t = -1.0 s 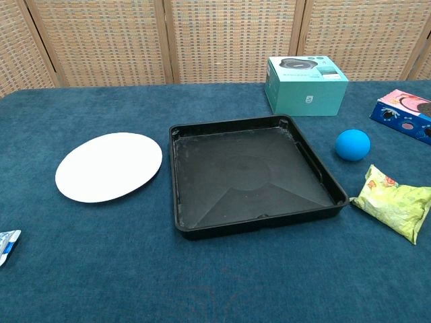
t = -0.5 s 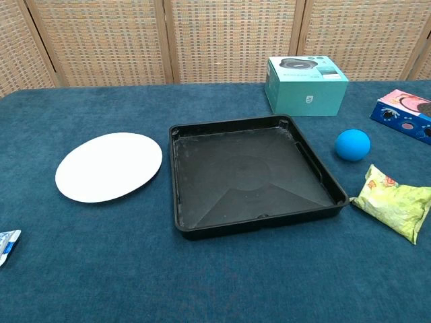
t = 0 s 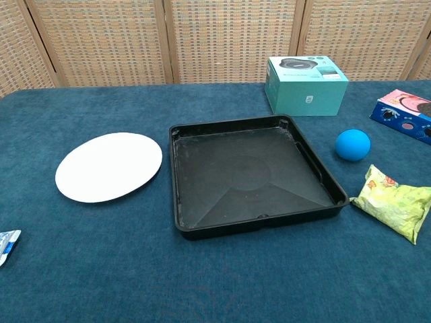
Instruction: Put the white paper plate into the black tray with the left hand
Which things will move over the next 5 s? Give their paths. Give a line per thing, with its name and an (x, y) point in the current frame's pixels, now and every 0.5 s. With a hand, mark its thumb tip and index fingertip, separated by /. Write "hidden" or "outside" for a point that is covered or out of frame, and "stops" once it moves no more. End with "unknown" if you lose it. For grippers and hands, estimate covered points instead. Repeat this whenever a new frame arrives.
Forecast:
white paper plate: (109, 167) (109, 167) (109, 167) (109, 167) (109, 167) (109, 167) (109, 167) (110, 166) (110, 164) (113, 156) (119, 147)
left robot hand: outside (0, 172)/(21, 99) (41, 196)/(74, 131) (64, 207)/(98, 148) (74, 205)/(100, 164) (77, 203)/(95, 178) (84, 204)/(100, 183) (87, 199)/(96, 191) (87, 192)/(91, 190) (90, 174)/(94, 171) (98, 157)/(102, 153)

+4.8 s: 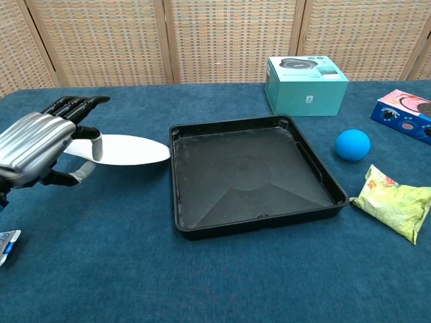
white paper plate: (115, 149) (124, 143) (140, 127) (168, 107) (220, 103) (246, 126) (255, 147) (241, 157) (241, 162) stops
left robot hand: (94, 163)/(98, 159) (105, 148)/(109, 144) (130, 121)/(134, 117) (168, 93)/(172, 90) (201, 91)/(205, 87) (227, 117)/(232, 113) (234, 149)/(238, 146) (209, 172)/(251, 96) (164, 163)/(198, 79) (129, 156)/(156, 66) outside

